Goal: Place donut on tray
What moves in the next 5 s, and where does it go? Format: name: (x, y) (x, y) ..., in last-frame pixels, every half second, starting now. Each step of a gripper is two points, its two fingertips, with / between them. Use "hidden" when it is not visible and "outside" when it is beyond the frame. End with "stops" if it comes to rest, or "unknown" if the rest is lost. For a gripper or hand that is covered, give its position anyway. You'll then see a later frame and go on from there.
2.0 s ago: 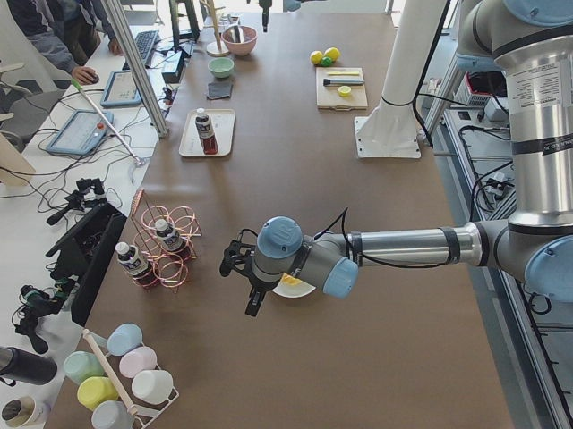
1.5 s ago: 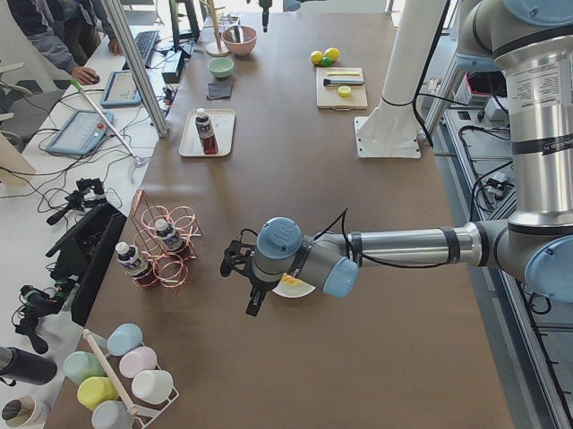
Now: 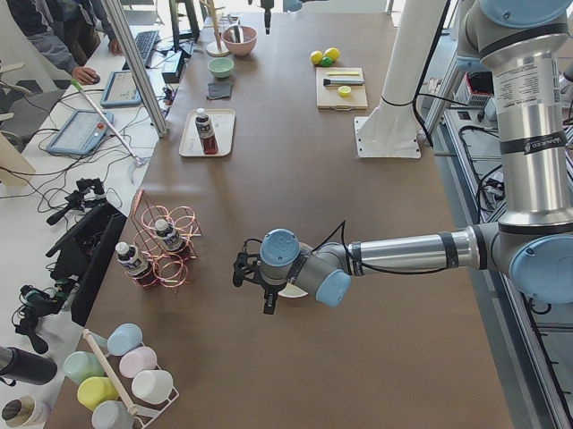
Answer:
round cream plate: (293, 281) (290, 275) (287, 269) (285, 262) (289, 225) (293, 187) (296, 151) (289, 128) (284, 108) (285, 101) (285, 94)
golden twisted donut: hidden hidden hidden hidden hidden hidden (296, 154) (290, 131) (286, 111) (286, 104) (287, 97)
robot's left gripper: (268, 307)/(273, 279) (275, 313)/(278, 289) (280, 303)/(283, 286) (282, 292)/(282, 291) (282, 268)/(282, 267) (276, 223)/(276, 222) (286, 177)/(286, 176) (286, 142)/(286, 141) (289, 124)/(290, 123) (292, 115)/(292, 115) (292, 109)/(292, 108)
robot's right gripper: (268, 35)/(268, 28) (269, 37)/(269, 30) (271, 37)/(272, 31) (272, 37)/(273, 31) (271, 37)/(271, 31) (268, 42)/(268, 36) (266, 47)/(266, 42) (267, 55)/(268, 51) (277, 65)/(278, 61) (284, 72)/(286, 68) (290, 78)/(290, 74)

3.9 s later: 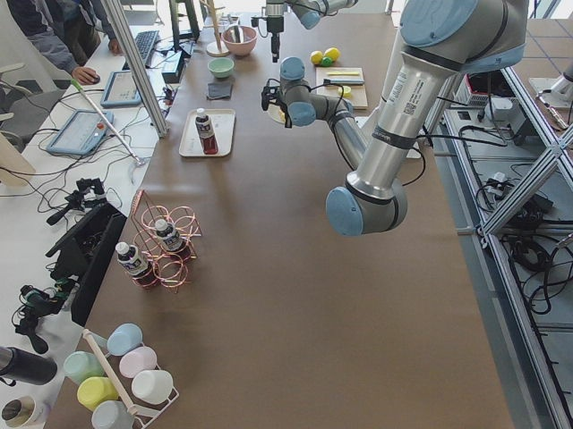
round cream plate: (284, 109) (284, 102) (285, 96) (286, 91) (286, 91) (286, 91) (279, 93) (261, 98) (243, 103) (226, 109) (212, 116)
golden twisted donut: (286, 113) (286, 106) (287, 99) (287, 94) (287, 94) (287, 94) (281, 96) (262, 101) (242, 107) (225, 113) (211, 119)
robot's left gripper: (289, 127)/(289, 126) (291, 116)/(291, 116) (292, 110)/(292, 109) (292, 106)/(292, 106) (290, 106)/(290, 105) (291, 105)/(291, 104) (290, 112)/(290, 98) (289, 116)/(288, 97) (290, 125)/(289, 105) (286, 130)/(284, 110) (288, 131)/(285, 112)
robot's right gripper: (274, 63)/(276, 60) (283, 70)/(284, 67) (289, 77)/(290, 73) (291, 78)/(292, 75) (293, 78)/(293, 78) (293, 78)/(293, 78) (294, 78)/(294, 78) (290, 80)/(290, 80) (263, 89)/(263, 88) (239, 99)/(239, 99) (230, 111)/(230, 111)

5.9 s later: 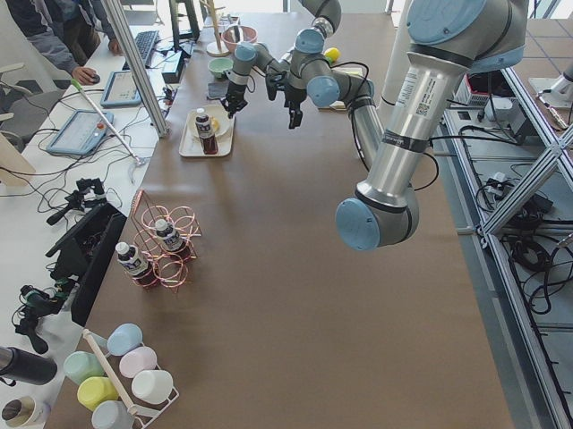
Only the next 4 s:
robot's left gripper: (291, 129)/(287, 109) (291, 129)/(287, 109) (288, 138)/(285, 119) (271, 170)/(275, 153) (253, 214)/(262, 193) (250, 260)/(263, 235) (262, 303)/(274, 274) (263, 321)/(276, 290) (261, 313)/(275, 282)
robot's right gripper: (229, 118)/(230, 118) (223, 116)/(233, 117) (227, 104)/(242, 101) (244, 71)/(253, 66) (261, 45)/(266, 39) (269, 23)/(270, 17) (273, 10)/(272, 3) (273, 8)/(272, 1) (277, 10)/(276, 2)

